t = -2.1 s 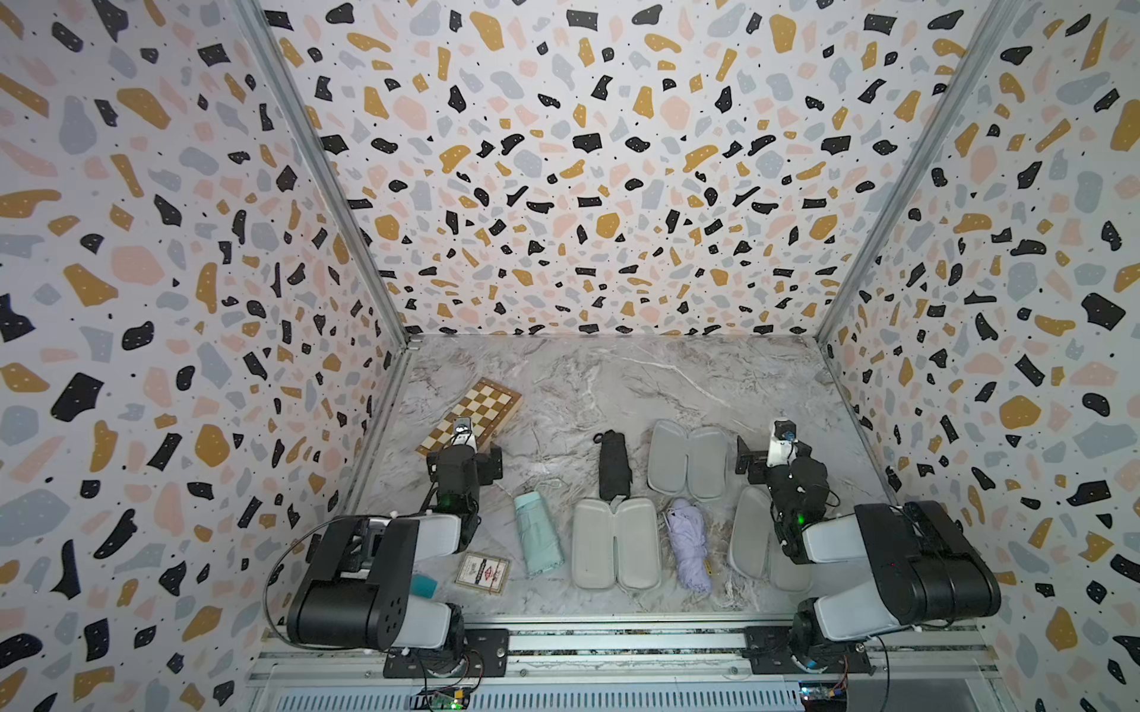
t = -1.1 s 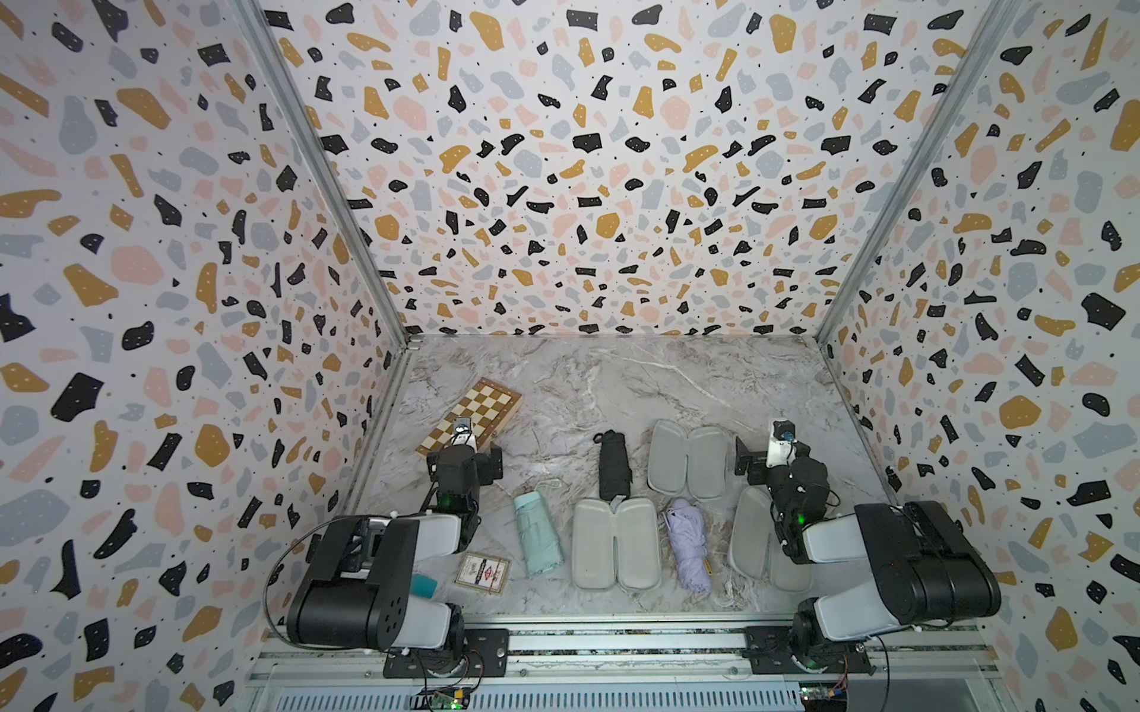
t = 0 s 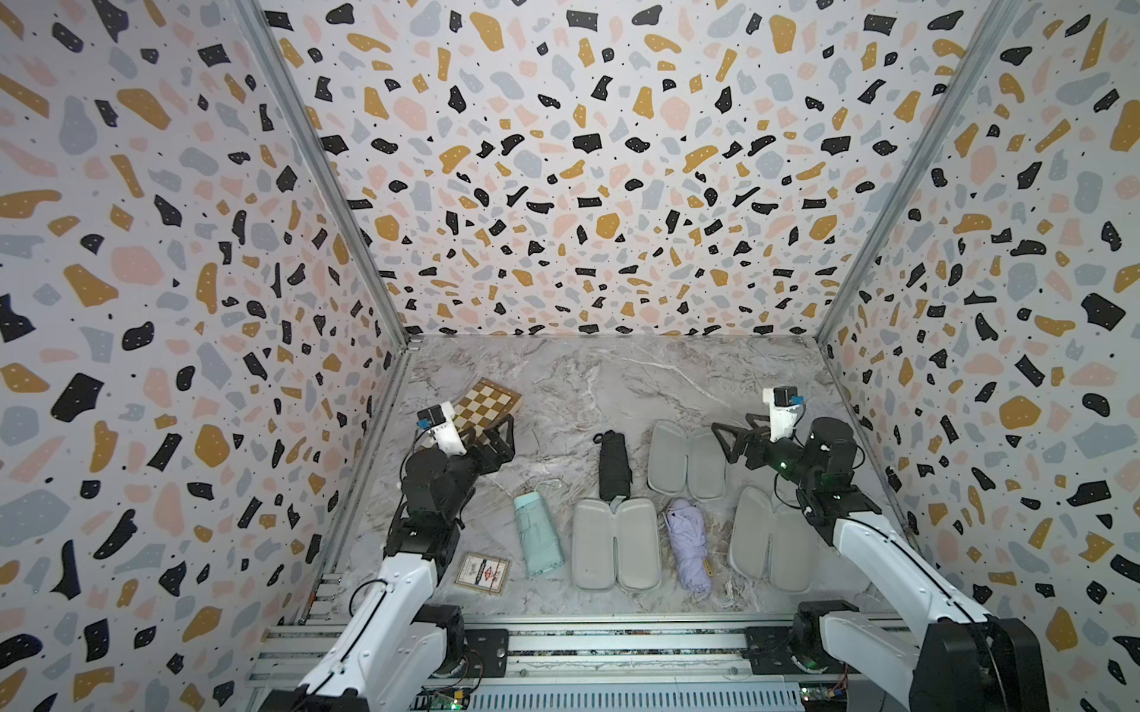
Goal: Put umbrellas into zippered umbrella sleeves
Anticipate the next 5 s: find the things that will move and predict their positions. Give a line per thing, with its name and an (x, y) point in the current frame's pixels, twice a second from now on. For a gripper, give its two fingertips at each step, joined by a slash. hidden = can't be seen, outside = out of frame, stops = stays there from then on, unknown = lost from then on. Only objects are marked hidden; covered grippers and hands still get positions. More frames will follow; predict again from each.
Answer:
mint green folded umbrella: (538, 532) (538, 532) (538, 532) (538, 532) (539, 532) (543, 533) (574, 534) (588, 538) stops
left gripper: (511, 417)/(463, 425) (536, 452)/(499, 454) (559, 508)/(517, 512) (563, 533)/(520, 538) (557, 534)/(524, 540) (561, 531)/(530, 534) (592, 532)/(560, 532) (606, 536)/(574, 535) (610, 540)/(575, 539) (614, 525)/(575, 522) (613, 519)/(575, 515)
right gripper: (712, 425)/(748, 415) (708, 445)/(736, 430) (677, 468)/(703, 448) (665, 475)/(689, 455) (664, 475)/(688, 456) (666, 473)/(690, 454) (666, 472)/(691, 452) (652, 486)/(677, 468) (638, 504)/(661, 489) (637, 509)/(659, 496) (640, 511)/(661, 499)

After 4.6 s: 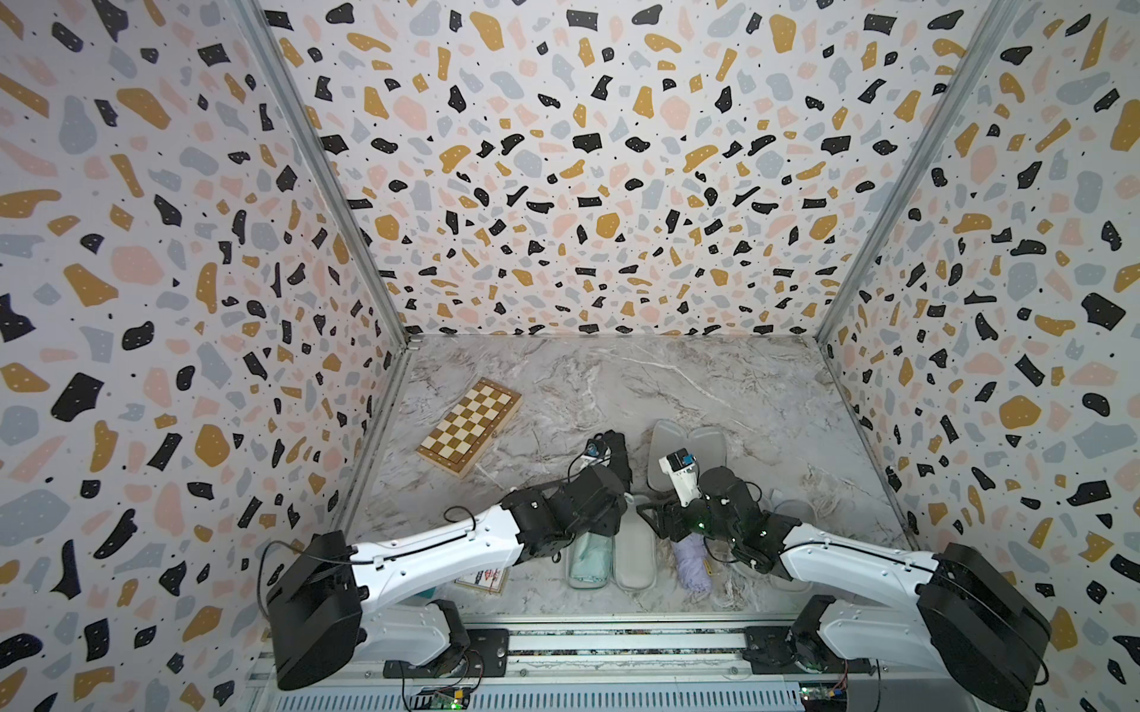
mint green zippered sleeve with grey lining: (613, 543) (613, 543) (613, 543) (613, 543) (611, 543) (602, 543) (591, 545) stops
left gripper: (615, 522)/(575, 518) (613, 519)/(575, 515) (612, 516)/(575, 511) (607, 519)/(577, 512) (594, 532)/(577, 520) (568, 551)/(568, 528) (568, 555)/(570, 532) (559, 553)/(561, 531) (567, 553)/(571, 530) stops
right gripper: (638, 509)/(659, 497) (640, 512)/(662, 499) (643, 515)/(665, 502) (650, 513)/(670, 501) (657, 507)/(673, 498) (638, 516)/(650, 507) (613, 525)/(623, 514) (596, 533)/(611, 521) (591, 538)/(608, 526) (599, 541)/(617, 530) (603, 553)/(621, 537)

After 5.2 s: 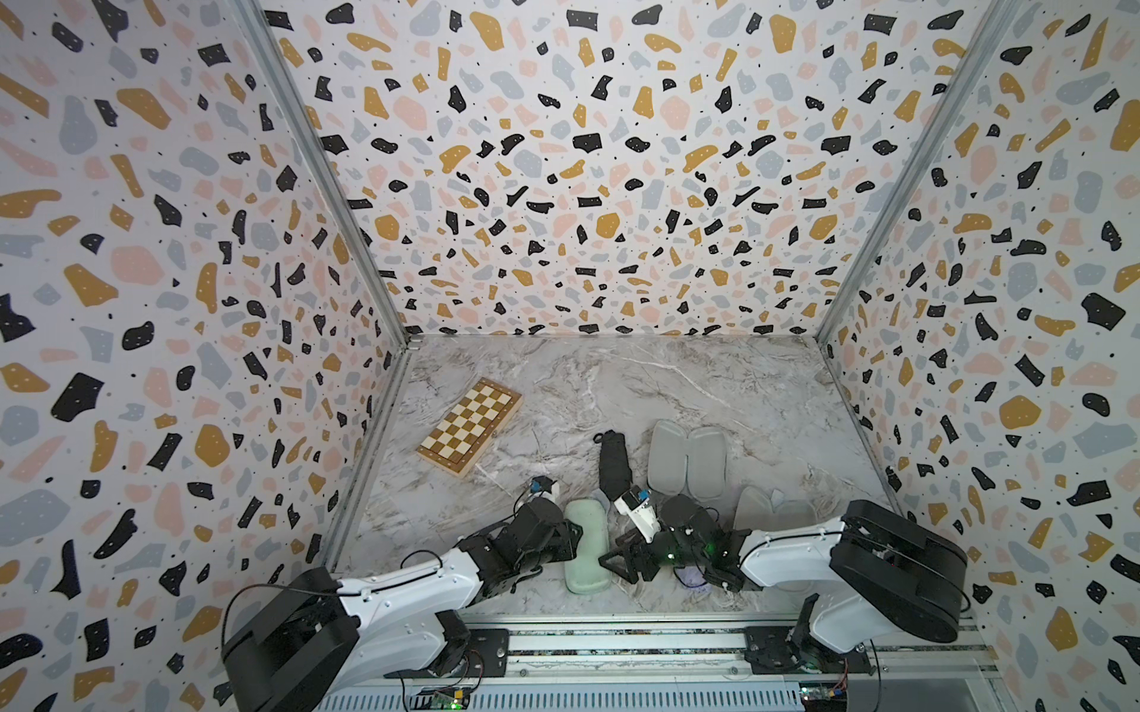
left gripper: (575, 555)/(582, 530) (572, 559)/(581, 530) (574, 561)/(584, 532) (577, 564)/(588, 533) (579, 566)/(591, 534) (584, 572)/(599, 542) (584, 577)/(601, 548) (578, 580)/(595, 550) (580, 579)/(596, 550) (578, 582)/(593, 554) (569, 587)/(582, 561)

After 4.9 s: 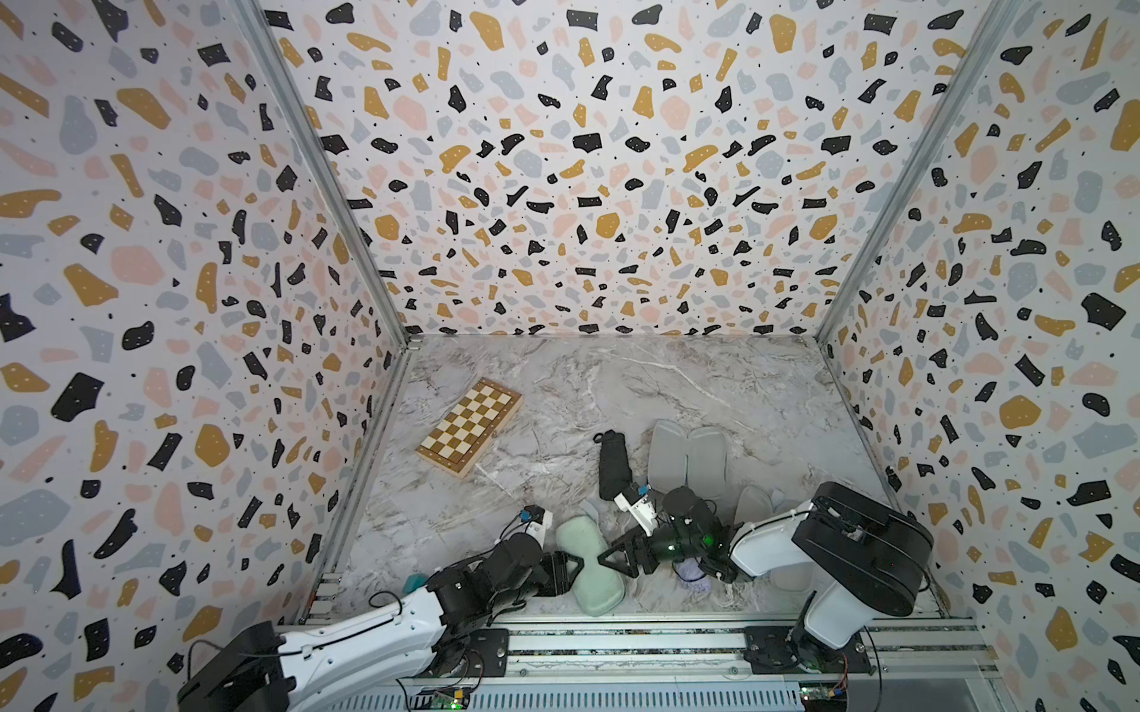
mint green zippered sleeve with grey lining: (588, 564) (586, 564) (588, 561) (590, 557) (607, 533) (623, 509) (620, 529) (618, 525) (617, 530) (617, 539) (617, 542)
left gripper: (570, 587)/(582, 561) (565, 587)/(579, 561) (566, 584)/(581, 557) (572, 580)/(586, 554) (584, 568)/(601, 537) (597, 555)/(616, 520) (606, 546)/(631, 511) (604, 536)/(631, 504) (617, 532)/(632, 516) (624, 537)/(634, 529) (624, 540)/(635, 533)
right gripper: (598, 561)/(613, 545) (593, 566)/(609, 548) (590, 561)/(606, 543) (591, 554)/(607, 538) (609, 531)/(623, 520) (627, 509)/(639, 502) (627, 527)/(638, 520) (625, 523)/(638, 516) (647, 488)/(664, 467) (654, 500)/(669, 465) (652, 530)/(667, 493)

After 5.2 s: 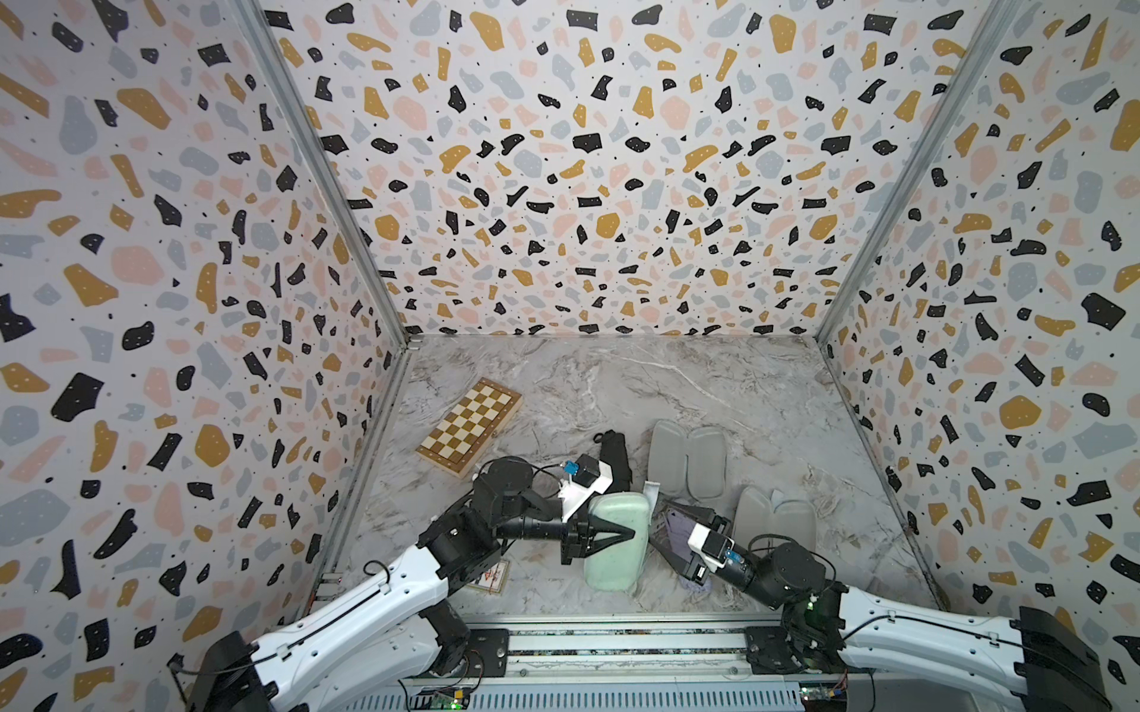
mint green zippered sleeve with grey lining: (616, 541) (618, 540) (619, 539) (620, 539) (615, 527) (610, 513) (604, 497) (592, 494) (578, 492) (569, 497) (566, 512)
left gripper: (623, 539)/(634, 532) (626, 538)/(637, 531) (628, 538)/(639, 530) (630, 538)/(641, 529) (623, 522)/(635, 513) (614, 507)/(626, 497) (606, 488)/(620, 475) (591, 490)/(603, 471) (573, 495)/(586, 468) (561, 504)/(573, 472) (556, 520)/(568, 488)
right gripper: (650, 538)/(668, 504) (650, 536)/(664, 508) (651, 532)/(661, 514) (652, 528)/(658, 520) (644, 527)/(648, 523) (638, 533)/(642, 529) (629, 543)/(632, 539) (612, 543)/(615, 539) (592, 545)/(596, 542) (580, 551)/(583, 548) (577, 563)/(581, 560)

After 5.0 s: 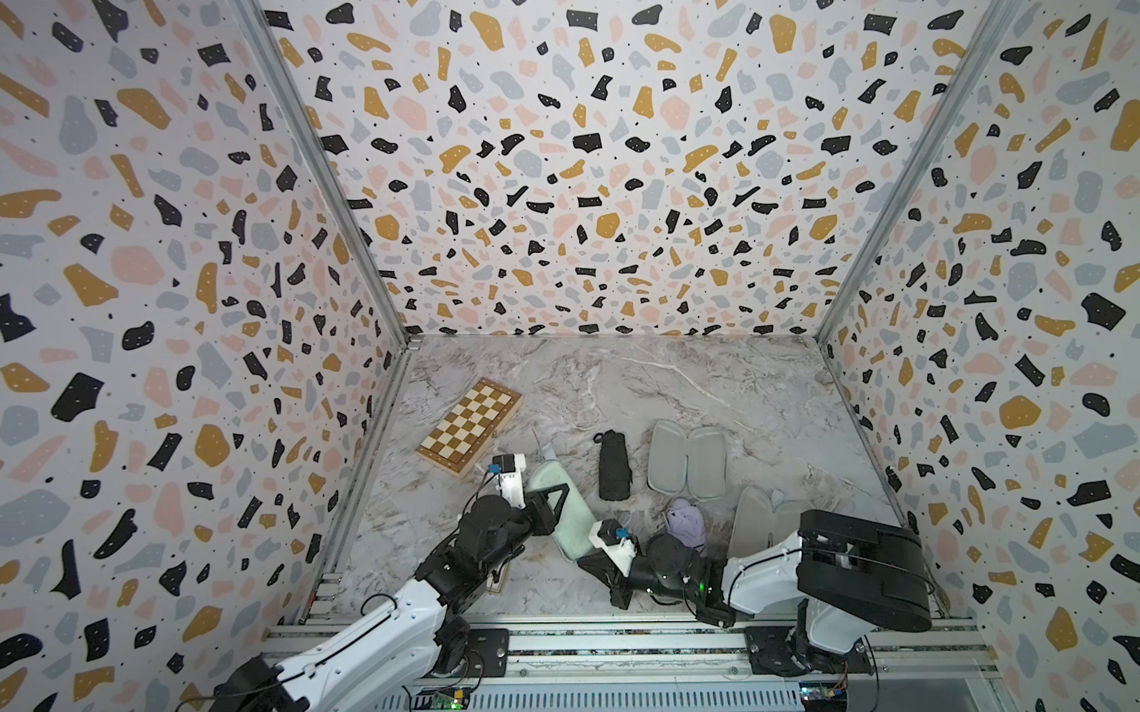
mint green zippered sleeve with grey lining: (566, 511) (559, 529) (554, 525) (564, 519) (572, 523) (574, 524) (578, 532) (581, 541) stops
left gripper: (556, 518)/(568, 486) (556, 543)/(568, 513) (558, 559)/(570, 530) (577, 563)/(594, 538) (591, 534)/(609, 508) (586, 528)/(600, 505) (587, 540)/(599, 515) (592, 553)/(604, 527) stops
right gripper: (577, 562)/(581, 559) (579, 573)/(582, 568) (588, 557)/(591, 552) (607, 533)/(611, 529) (618, 529)/(622, 526) (620, 530)/(624, 527) (622, 530)/(625, 526) (624, 525)/(627, 522) (625, 527)/(628, 523) (628, 532)/(631, 528) (629, 537)/(632, 534)

